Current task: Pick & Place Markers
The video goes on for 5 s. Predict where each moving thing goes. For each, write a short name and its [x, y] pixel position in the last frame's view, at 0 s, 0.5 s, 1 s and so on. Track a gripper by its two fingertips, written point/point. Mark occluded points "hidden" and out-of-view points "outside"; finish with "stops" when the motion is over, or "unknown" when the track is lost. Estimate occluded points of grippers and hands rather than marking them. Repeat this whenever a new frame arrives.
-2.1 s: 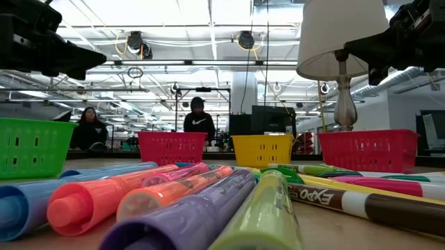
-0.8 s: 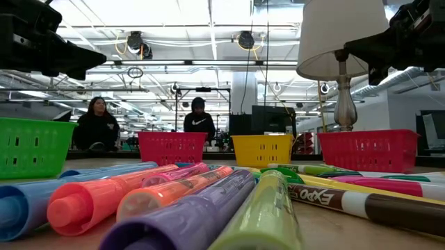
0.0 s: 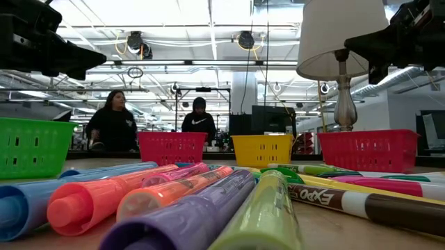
thick orange highlighter: [99, 198] [99, 198] [99, 198] [99, 198] [99, 198] [99, 198] [98, 198] [97, 198] [95, 198] [93, 198] [90, 197]
purple highlighter: [187, 219] [187, 219] [187, 219] [187, 219] [187, 219] [186, 219] [185, 219] [184, 219] [181, 219] [178, 218] [174, 218]
robot's left gripper: [107, 59]/[104, 57] [107, 54]/[105, 52] [107, 32]/[104, 28] [118, 26]/[116, 21] [169, 48]/[171, 44] [167, 49]/[171, 45] [151, 108]/[158, 106] [154, 119]/[187, 109] [139, 139]/[167, 135] [147, 138]/[173, 134] [138, 149]/[165, 146]
robot's right gripper: [349, 54]/[349, 54] [349, 54]/[349, 54] [349, 54]/[349, 54] [349, 54]/[349, 54] [349, 55]/[349, 55] [349, 67]/[349, 67] stops

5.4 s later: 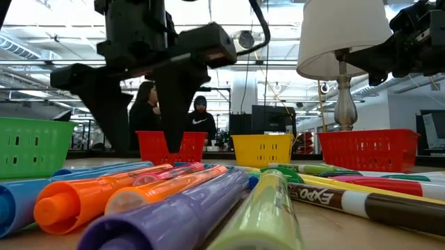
blue highlighter: [104, 170] [102, 170] [96, 171] [89, 172] [105, 156] [137, 97] [122, 32] [84, 31] [57, 37] [42, 52] [29, 84]
blue highlighter: [43, 194] [42, 193] [42, 191] [43, 188] [47, 186] stops
thick orange highlighter: [88, 197] [86, 197] [78, 199] [68, 202] [64, 203] [65, 202] [58, 201] stops
slim orange highlighter: [158, 193] [156, 193] [155, 193] [154, 193] [157, 193] [162, 193] [154, 193] [146, 192] stops
purple highlighter: [171, 218] [169, 218] [168, 218] [166, 218] [172, 218] [181, 218] [166, 218] [154, 217] stops
robot's left gripper: [125, 160]/[172, 155] [115, 169]/[164, 168] [113, 188]/[149, 191] [131, 190]/[141, 190] [144, 175]/[153, 176] [172, 99]/[179, 97] [148, 40]/[150, 38] [102, 41]/[96, 38] [67, 43]/[57, 40] [60, 67]/[47, 65] [33, 94]/[20, 93]

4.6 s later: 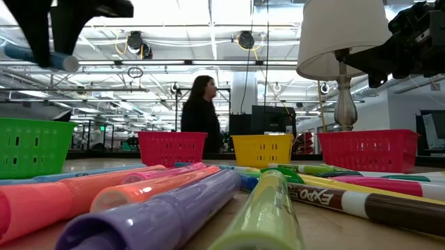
blue highlighter: [40, 56] [26, 91] [21, 123] [19, 154] [19, 166] stops
robot's left gripper: [55, 72]/[42, 71] [32, 101]/[18, 101] [24, 124]/[6, 125] [32, 112]/outside [89, 28]/[89, 28] [100, 76]/[100, 76] [112, 29]/[111, 29] [97, 39]/[97, 38] [100, 39]/[100, 39] [111, 33]/[111, 33] [113, 37]/[112, 35]
robot's right gripper: [349, 72]/[349, 72] [349, 72]/[349, 72] [349, 72]/[349, 72] [349, 72]/[349, 72] [349, 76]/[349, 76] [350, 40]/[350, 40] [353, 32]/[353, 32] [336, 42]/[336, 42] [311, 19]/[311, 19] [281, 65]/[281, 65] [233, 104]/[233, 104]

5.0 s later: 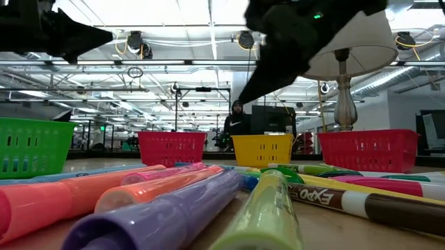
teal-capped marker: [216, 169] [216, 169] [216, 169] [216, 169] [211, 168] [211, 166] [195, 99] [185, 74] [183, 93] [179, 107] [178, 125]
robot's left gripper: [113, 37]/[112, 35] [113, 45]/[113, 45] [113, 47]/[112, 45] [113, 46]/[113, 46] [113, 47]/[112, 45] [113, 48]/[112, 45] [113, 47]/[112, 45] [113, 44]/[112, 41] [113, 42]/[112, 39] stops
robot's right gripper: [233, 104]/[233, 104] [218, 129]/[222, 129] [221, 141]/[228, 142] [223, 173]/[229, 170] [232, 182]/[234, 180] [228, 172]/[229, 171] [213, 114]/[214, 114] [194, 70]/[195, 71] [188, 97]/[188, 98] [186, 109]/[187, 110] [184, 118]/[189, 123]

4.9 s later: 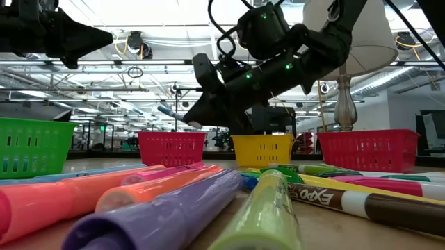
teal-capped marker: [179, 117] [174, 156] stops
robot's right gripper: [185, 119]/[188, 122] [180, 82]/[184, 89] outside [321, 63]/[320, 63] [320, 60]/[320, 60] [320, 63]/[320, 63] [277, 65]/[277, 65] [226, 99]/[226, 99] [210, 117]/[216, 120] [220, 164]/[227, 162] [234, 175]/[237, 173]

